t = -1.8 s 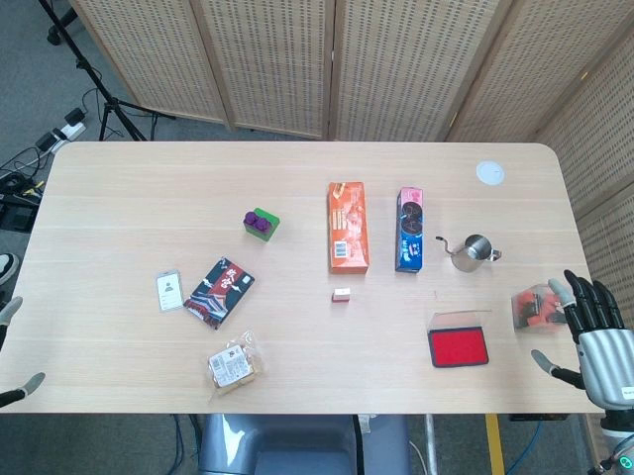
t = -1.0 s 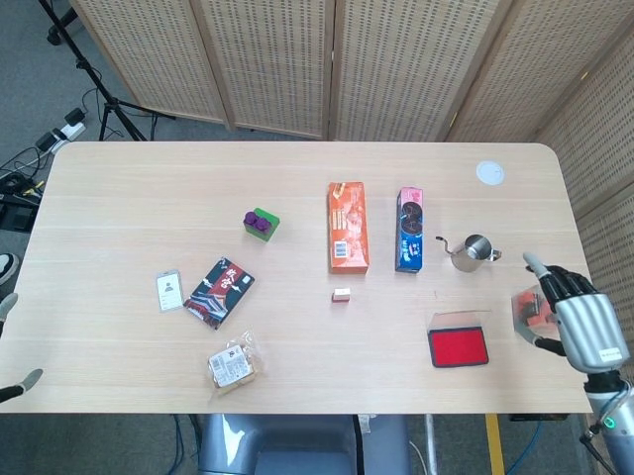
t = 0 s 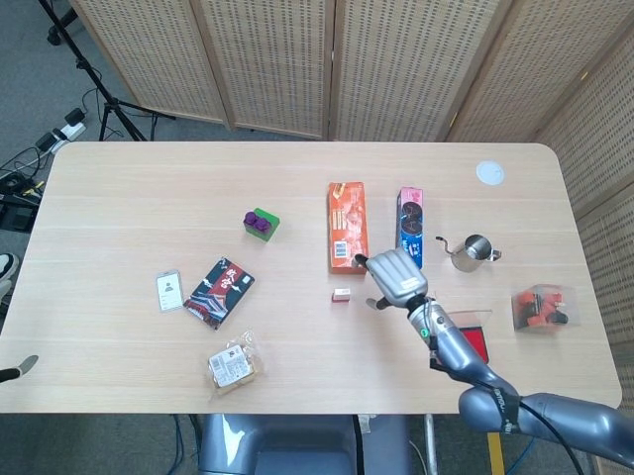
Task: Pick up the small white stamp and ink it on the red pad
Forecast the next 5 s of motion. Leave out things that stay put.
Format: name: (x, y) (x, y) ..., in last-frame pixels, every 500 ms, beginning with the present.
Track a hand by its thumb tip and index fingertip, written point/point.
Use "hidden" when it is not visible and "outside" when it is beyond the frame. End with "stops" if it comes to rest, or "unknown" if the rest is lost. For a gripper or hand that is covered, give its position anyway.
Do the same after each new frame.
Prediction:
small white stamp: (341, 295) (341, 295) (341, 295) (341, 295) (341, 295) (342, 296) (342, 293) (386, 292) (429, 318) (448, 341) (451, 345)
right robot hand: (368, 301)/(354, 263) (350, 304)/(339, 274) (347, 303)/(338, 277) (340, 301)/(333, 281) (337, 301)/(331, 284) (338, 301)/(335, 289) (338, 298)/(334, 286) (385, 299)/(380, 287) (430, 326)/(423, 314) (449, 348)/(441, 336) (452, 352)/(444, 341)

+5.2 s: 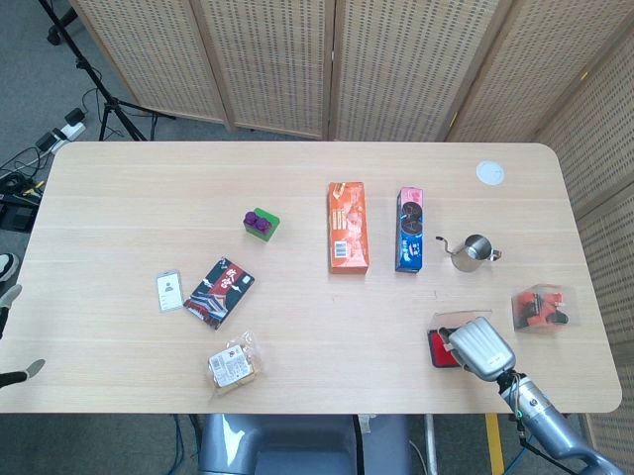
small white stamp: (453, 345) (454, 346) (456, 346) (456, 346) (456, 345) (456, 347) (451, 347) (414, 347) (391, 348) (392, 352) (393, 353)
right robot hand: (453, 352)/(446, 341) (454, 352)/(448, 342) (455, 352)/(449, 342) (454, 352)/(448, 342) (455, 352)/(449, 342) (455, 354)/(450, 344) (451, 354)/(446, 343) (416, 354)/(409, 343) (392, 355)/(385, 344) (392, 358)/(385, 348) (394, 359)/(387, 349)

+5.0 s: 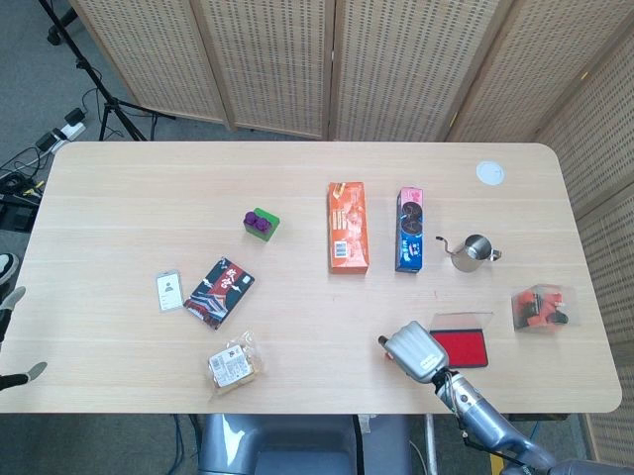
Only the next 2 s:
robot's right hand: (404, 356) (407, 360) (407, 353) (403, 350) (395, 346)

